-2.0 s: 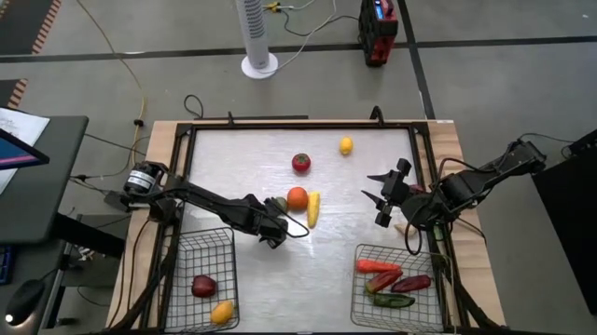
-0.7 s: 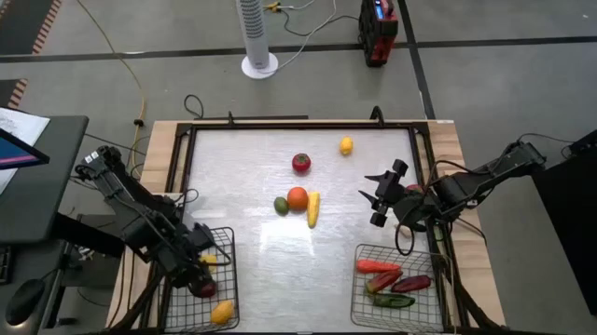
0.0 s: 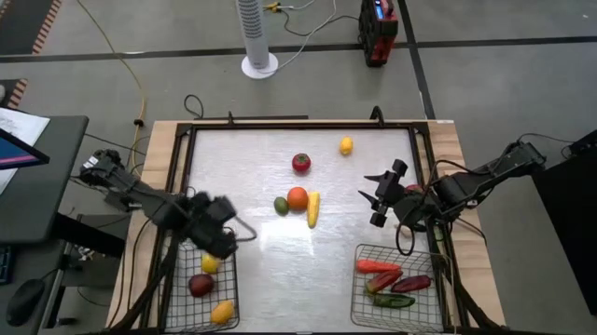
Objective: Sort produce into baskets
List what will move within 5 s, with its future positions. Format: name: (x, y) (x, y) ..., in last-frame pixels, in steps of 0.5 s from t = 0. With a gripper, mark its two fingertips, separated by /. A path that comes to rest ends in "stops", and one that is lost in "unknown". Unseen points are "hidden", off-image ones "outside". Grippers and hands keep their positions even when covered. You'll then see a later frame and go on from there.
yellow lemon: (210, 263) (211, 265) (212, 265) (212, 265) (212, 265) (212, 265) (213, 265) hidden (203, 253) stops
green lime: (281, 205) hidden hidden hidden hidden hidden hidden hidden (220, 250) stops
robot's left gripper: (226, 218)/(236, 235) (266, 200)/(272, 217) (280, 194)/(280, 211) (284, 197)/(281, 214) (282, 201)/(280, 215) (277, 221)/(277, 234) (238, 242)/(242, 258) (216, 246)/(226, 264) (260, 205)/(270, 224) (283, 179)/(293, 194) (295, 183)/(308, 197)
robot's right gripper: (358, 191)/(365, 176) (358, 191)/(365, 176) (358, 191)/(364, 176) (358, 191)/(364, 176) (358, 191)/(364, 176) (357, 188)/(363, 174) (357, 189)/(363, 175) (356, 190)/(362, 175) (356, 194)/(360, 179) (371, 188)/(376, 173) (373, 188)/(378, 173)

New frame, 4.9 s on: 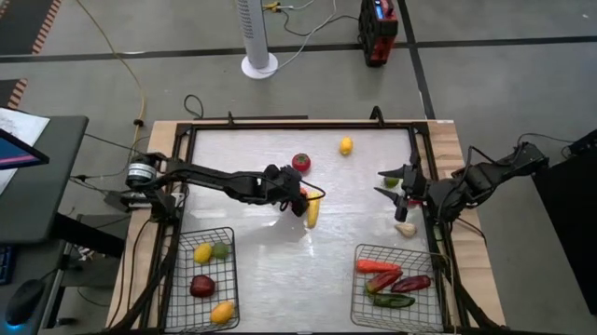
orange: (298, 198) hidden hidden (261, 248) (238, 258) (215, 269) (206, 272) (208, 270) stops
robot's left gripper: (294, 181)/(307, 194) (294, 189)/(306, 205) (292, 197)/(300, 213) (266, 238)/(269, 259) (225, 240)/(234, 262) (214, 247)/(226, 270) (221, 239)/(231, 263) (275, 177)/(289, 197) (310, 178)/(322, 196) (310, 188)/(321, 205) (312, 189)/(318, 206)

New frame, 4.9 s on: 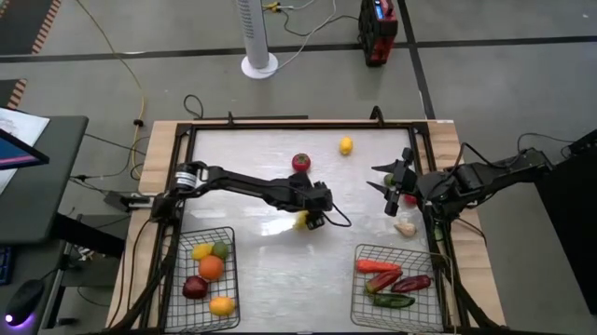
yellow corn cob: (305, 213) (300, 212) hidden hidden (284, 219) (267, 241) (291, 212) (314, 209) (327, 213) (332, 214) (340, 218)
robot's left gripper: (312, 191)/(319, 207) (302, 198)/(309, 215) (311, 208)/(308, 226) (307, 208)/(305, 221) (288, 225)/(287, 234) (263, 242)/(265, 253) (295, 203)/(298, 214) (316, 200)/(317, 213) (334, 205)/(334, 217) stops
robot's right gripper: (367, 182)/(372, 167) (366, 182)/(371, 167) (366, 183)/(371, 168) (366, 183)/(371, 168) (366, 184)/(371, 169) (366, 183)/(371, 168) (349, 211)/(348, 193) (330, 224)/(331, 203) stops

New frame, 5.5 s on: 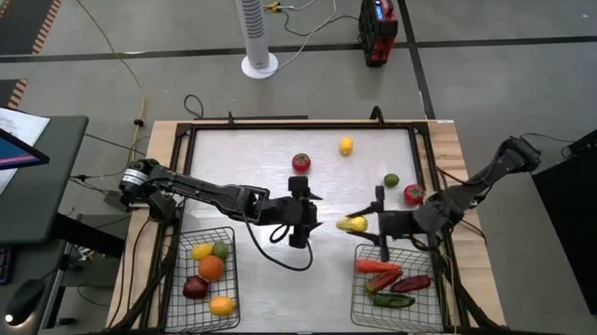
yellow corn cob: (352, 224) (373, 248) (386, 263) stops
red tomato: (301, 163) (301, 163) (301, 163) (301, 163) (296, 165) (289, 170) (286, 181) (283, 195) hidden hidden hidden
robot's left gripper: (322, 199)/(321, 221) (310, 196)/(313, 217) (302, 170)/(310, 187) (303, 148)/(313, 162) (300, 154)/(309, 167) (295, 163)/(303, 176) (297, 165)/(302, 178) (284, 210)/(287, 226) (249, 238)/(255, 257) (232, 247)/(241, 268) (245, 237)/(254, 258)
robot's right gripper: (347, 233)/(346, 216) (377, 262)/(372, 246) (377, 242)/(373, 221) (368, 216)/(366, 193) (354, 221)/(352, 198) (351, 219)/(350, 197) (351, 219)/(350, 197) (357, 208)/(357, 187) (354, 197)/(355, 177) stops

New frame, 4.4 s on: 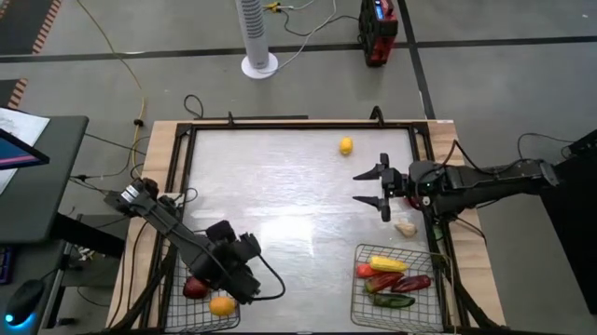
green lime: hidden hidden hidden hidden hidden hidden hidden hidden (343, 205) (305, 228) (270, 243)
robot's left gripper: (237, 246)/(245, 266) (233, 243)/(242, 264) (291, 197)/(301, 217) (314, 170)/(323, 188) (327, 178)/(332, 199) (327, 182)/(330, 203) (320, 182)/(323, 204) (311, 186)/(314, 209) (301, 203)/(304, 226) (270, 191)/(275, 214) (258, 186)/(264, 208)
robot's right gripper: (352, 198)/(353, 178) (352, 199)/(352, 179) (353, 197)/(353, 178) (350, 180)/(357, 165) (378, 180)/(388, 167) (387, 186)/(395, 172) (390, 189)/(397, 174) (383, 190)/(388, 179) (339, 210)/(340, 197) (305, 239)/(303, 224) (264, 258)/(258, 241)

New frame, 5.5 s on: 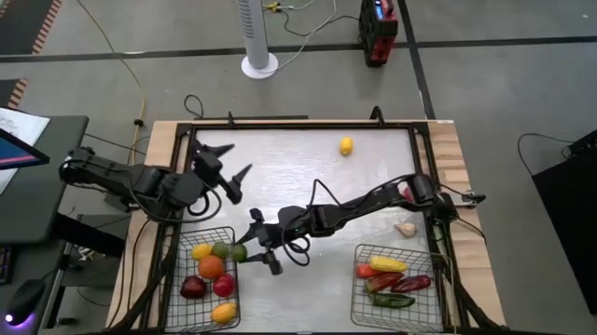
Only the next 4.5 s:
green lime: (239, 253) (226, 260) stops
robot's left gripper: (235, 146)/(252, 164) (230, 138)/(248, 154) (235, 142)/(251, 160) (247, 165)/(260, 183) (259, 174)/(268, 193) (280, 180)/(288, 199) (287, 185)/(294, 205) stops
robot's right gripper: (241, 265)/(235, 248) (227, 272)/(222, 254) (235, 266)/(229, 244) (289, 229)/(288, 208) (356, 222)/(360, 203) (389, 227)/(394, 208) (405, 233)/(408, 216) (409, 228)/(408, 210) (416, 237)/(408, 220) (415, 234)/(408, 217)

